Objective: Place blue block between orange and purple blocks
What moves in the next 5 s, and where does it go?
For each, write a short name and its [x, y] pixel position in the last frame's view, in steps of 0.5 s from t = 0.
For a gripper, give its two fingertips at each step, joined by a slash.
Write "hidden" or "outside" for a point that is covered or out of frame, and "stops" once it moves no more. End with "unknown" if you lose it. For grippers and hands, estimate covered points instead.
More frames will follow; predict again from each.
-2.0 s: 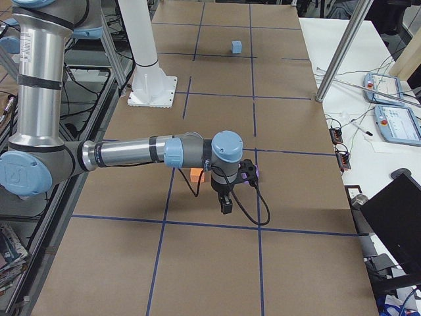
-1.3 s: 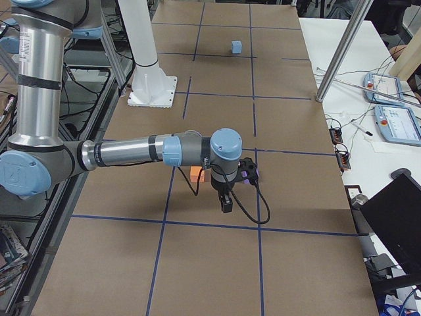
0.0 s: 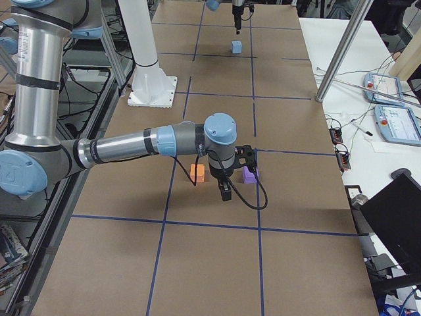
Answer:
light blue block: [237, 47] [237, 47] [237, 47] [237, 47] [237, 47] [235, 58] [233, 72] [230, 86] [230, 92] stops
robot's left gripper: [232, 31]/[234, 37] [231, 38]/[233, 44] [232, 42]/[233, 49] [232, 46]/[234, 53] [232, 48]/[233, 54] [238, 50]/[238, 54] [236, 68]/[236, 73] [230, 89]/[231, 95] [231, 87]/[231, 96] [240, 58]/[240, 66] [243, 33]/[241, 40]
robot's right gripper: [220, 177]/[225, 198] [218, 178]/[223, 200] [217, 179]/[222, 201] [216, 180]/[221, 202] [216, 181]/[221, 202] [216, 180]/[221, 202] [216, 180]/[221, 202] [216, 180]/[221, 202] [217, 179]/[222, 201] [225, 167]/[231, 188] [241, 130]/[244, 148]

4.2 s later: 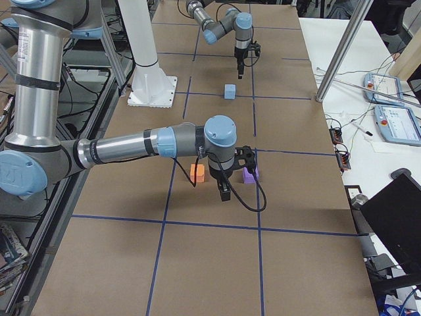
light blue block: [230, 92] [230, 92] [230, 92] [230, 92] [230, 92] [230, 92] [230, 92] [232, 97] [236, 107] [237, 124] [227, 160]
robot's left gripper: [236, 75]/[237, 83] [243, 44]/[242, 51] [242, 29]/[240, 36] [241, 28]/[239, 35] stops
robot's right gripper: [219, 176]/[224, 198] [234, 151]/[239, 171] [241, 112]/[243, 127] [230, 87]/[229, 99] [230, 80]/[229, 90] [231, 83]/[230, 93] [230, 88]/[229, 97] [231, 91]/[230, 97] [238, 101]/[239, 108] [234, 134]/[236, 142] [224, 161]/[224, 171]

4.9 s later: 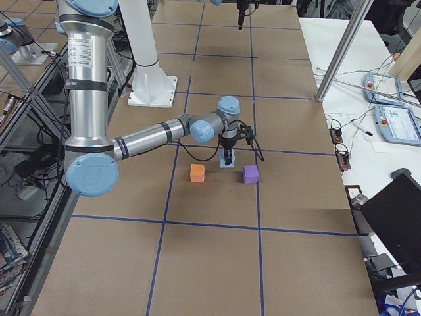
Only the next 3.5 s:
light blue block: [227, 159] [225, 170] [224, 178] [224, 178] hidden hidden hidden hidden
robot's left gripper: [238, 27]/[237, 34] [238, 27]/[237, 34] [238, 27]/[237, 34] [237, 23]/[235, 29] [234, 2]/[231, 9] outside stops
robot's right gripper: [224, 160]/[225, 170] [222, 171]/[223, 181] [223, 164]/[225, 180] [229, 164]/[231, 183] [225, 185]/[230, 206] [220, 191]/[224, 213] stops

